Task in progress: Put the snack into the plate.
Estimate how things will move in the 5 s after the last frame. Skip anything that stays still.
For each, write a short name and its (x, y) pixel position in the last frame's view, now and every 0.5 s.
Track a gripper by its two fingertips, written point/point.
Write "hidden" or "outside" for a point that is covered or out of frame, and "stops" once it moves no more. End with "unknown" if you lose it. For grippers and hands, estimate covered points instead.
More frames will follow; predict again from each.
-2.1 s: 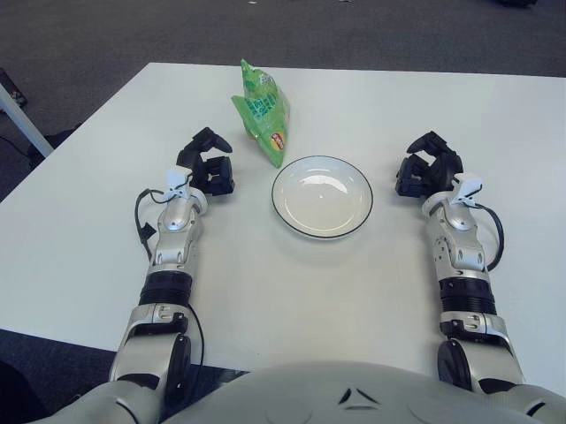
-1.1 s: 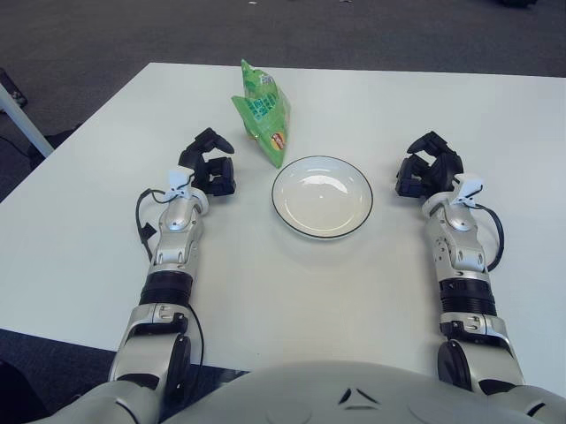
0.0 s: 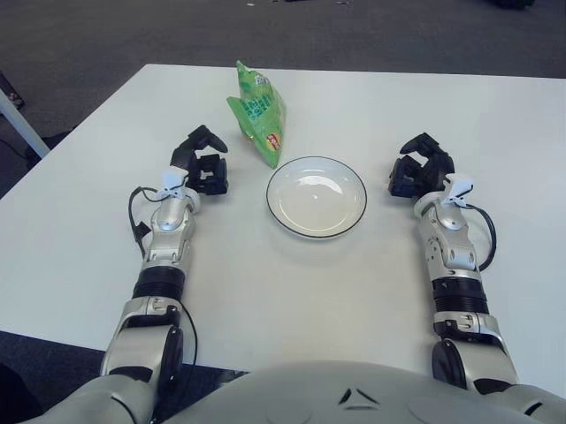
left gripper: (223, 160)/(225, 150) (224, 170)/(225, 158) (228, 161)/(228, 146) (233, 148)/(232, 131) (237, 137)/(238, 119) (237, 129)/(238, 107) (235, 125)/(244, 89) (231, 129)/(255, 80) (226, 135)/(268, 77) (236, 145)/(283, 87) (245, 155)/(295, 103)

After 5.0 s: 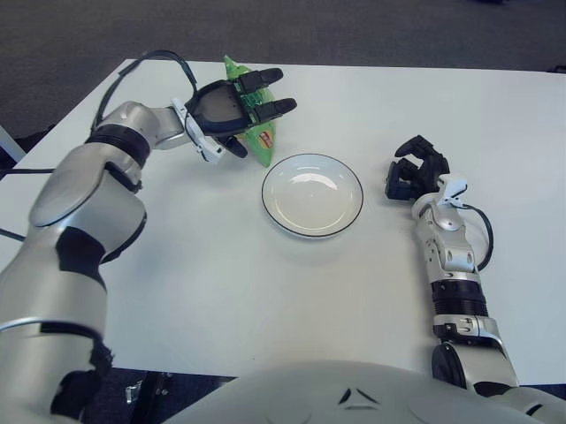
green chip bag: (252, 111) (251, 108) (250, 106) (248, 103) (246, 102) (243, 102) (237, 102) stops
left gripper: (245, 155)/(295, 103) (239, 153)/(289, 106) (233, 152)/(283, 108) (229, 153)/(279, 113) (235, 159)/(281, 124) (245, 155)/(276, 129) (246, 156)/(270, 131) (247, 150)/(269, 124) (254, 132)/(268, 101) (262, 115)/(267, 78) (267, 103)/(265, 64)
right gripper: (394, 162)/(395, 155) (393, 163)/(394, 156) (392, 164)/(393, 157) (391, 165)/(392, 157) (391, 165)/(391, 158) (389, 167)/(389, 159) (387, 169)/(387, 161) (386, 170)/(385, 162) stops

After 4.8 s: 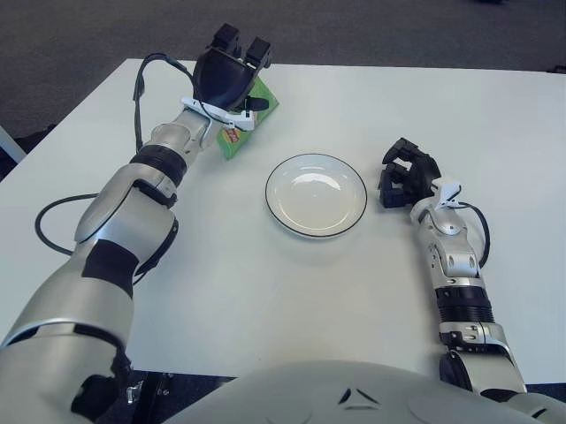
green chip bag: (236, 104) (235, 105) (234, 105) (234, 105) (234, 105) (232, 107) (227, 110) (222, 119) stops
left gripper: (267, 104)/(267, 64) (268, 100)/(261, 62) (271, 95)/(259, 60) (267, 103)/(257, 69) (259, 113)/(253, 81) (233, 138)/(241, 99) (227, 143)/(234, 103) (228, 143)/(231, 105) (228, 145)/(234, 100) (229, 146)/(238, 100) (236, 138)/(242, 101)

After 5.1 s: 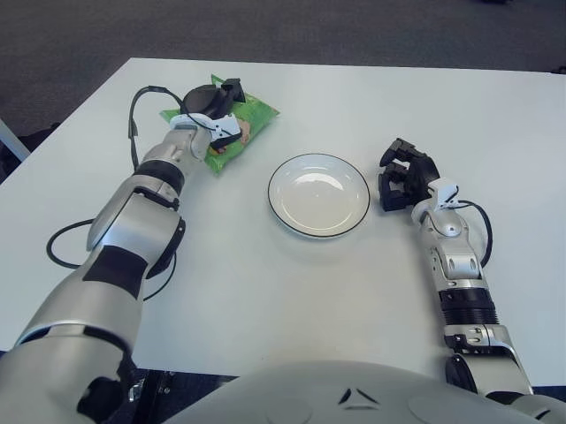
green chip bag: (221, 122) (227, 91) (233, 60) (248, 53) (280, 93) (294, 118) (302, 140) (311, 160) (317, 174) (319, 184) (320, 187)
left gripper: (238, 136)/(242, 101) (241, 108)/(247, 70) (245, 79)/(251, 39) (253, 75)/(263, 32) (265, 118)/(288, 83) (266, 148)/(297, 117) (268, 167)/(303, 140) (275, 182)/(313, 159) (285, 190)/(325, 170) (292, 196)/(331, 180) (296, 195)/(335, 181)

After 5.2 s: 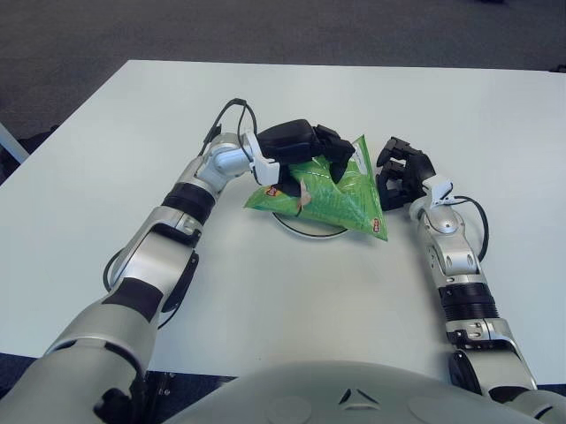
left gripper: (298, 194)/(336, 182) (298, 194)/(335, 183) (275, 204)/(341, 184) (259, 203)/(345, 170) (243, 187)/(335, 144) (212, 148)/(299, 104) (187, 115)/(275, 71) (186, 114)/(275, 70) (187, 121)/(261, 76) (195, 139)/(243, 95) (206, 143)/(239, 121)

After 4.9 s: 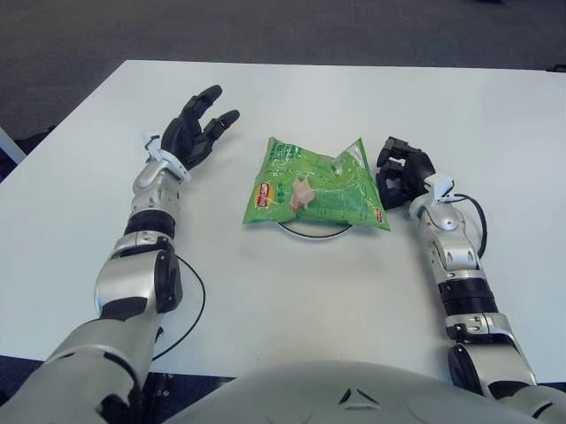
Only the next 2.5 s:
left gripper: (203, 147)/(238, 113) (215, 131)/(244, 150) (215, 140)/(223, 134) (221, 146)/(227, 140) (226, 149)/(231, 144) (228, 152)/(233, 147)
right gripper: (378, 174)/(378, 166) (378, 175)/(378, 166) (378, 175)/(377, 167) (383, 173)/(382, 166) (396, 168)/(395, 161) (406, 163)/(406, 158)

